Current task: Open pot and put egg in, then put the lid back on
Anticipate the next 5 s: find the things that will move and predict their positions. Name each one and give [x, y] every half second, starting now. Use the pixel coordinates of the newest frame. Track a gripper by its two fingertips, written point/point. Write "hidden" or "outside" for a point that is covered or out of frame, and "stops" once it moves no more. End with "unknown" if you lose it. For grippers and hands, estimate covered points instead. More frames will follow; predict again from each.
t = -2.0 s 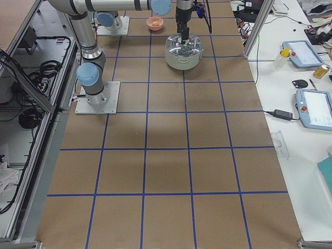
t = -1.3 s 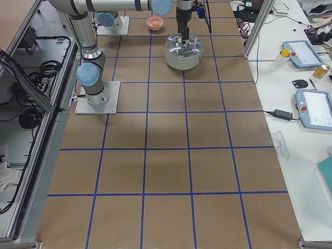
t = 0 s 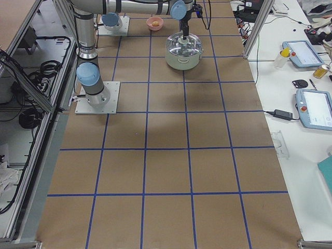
glass pot lid: [184, 45] [184, 45] [184, 45] [184, 45] [184, 45] [184, 45] [184, 44] [184, 41] [185, 37] [183, 40] [182, 46]
robot's left gripper: [164, 4]/[164, 10] [159, 14]/[159, 19] [156, 19]/[156, 24] [154, 20]/[155, 25] [154, 20]/[154, 26] [154, 21]/[154, 26] [154, 21]/[154, 26] [156, 20]/[157, 26] stops
robot's right gripper: [182, 31]/[185, 40] [180, 35]/[182, 44] [180, 35]/[182, 45] [181, 37]/[183, 45] [181, 37]/[183, 45] [183, 37]/[185, 44] [183, 38]/[185, 43] [182, 37]/[184, 41] [184, 29]/[185, 34] [182, 34]/[185, 40] [180, 39]/[182, 44]

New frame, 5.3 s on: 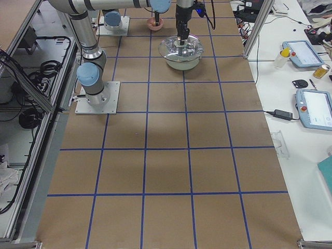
robot's left gripper: [156, 22]/[157, 28] [156, 23]/[156, 29] [155, 24]/[156, 30] [155, 25]/[155, 30] [155, 27]/[155, 30] [155, 27]/[155, 30] [155, 26]/[155, 29] [156, 22]/[156, 25] [160, 13]/[160, 16] [167, 9]/[168, 12] [176, 17]/[177, 20]

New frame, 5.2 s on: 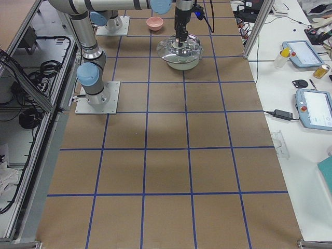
glass pot lid: [178, 50] [178, 50] [178, 50] [177, 50] [178, 49] [179, 44] [180, 42] [181, 41] [182, 41] stops
brown egg: hidden hidden hidden [184, 52] [187, 51] [191, 51] stops
robot's left gripper: [179, 21]/[179, 24] [185, 38]/[185, 41] [187, 36]/[187, 42] [183, 18]/[182, 24] outside/[174, 3] outside/[173, 1] stops
robot's right gripper: [178, 41]/[180, 46] [177, 42]/[179, 47] [177, 42]/[179, 47] [177, 42]/[179, 47] [176, 41]/[179, 46] [177, 35]/[180, 40] [178, 32]/[182, 37] [178, 34]/[182, 38] [181, 34]/[185, 38] stops

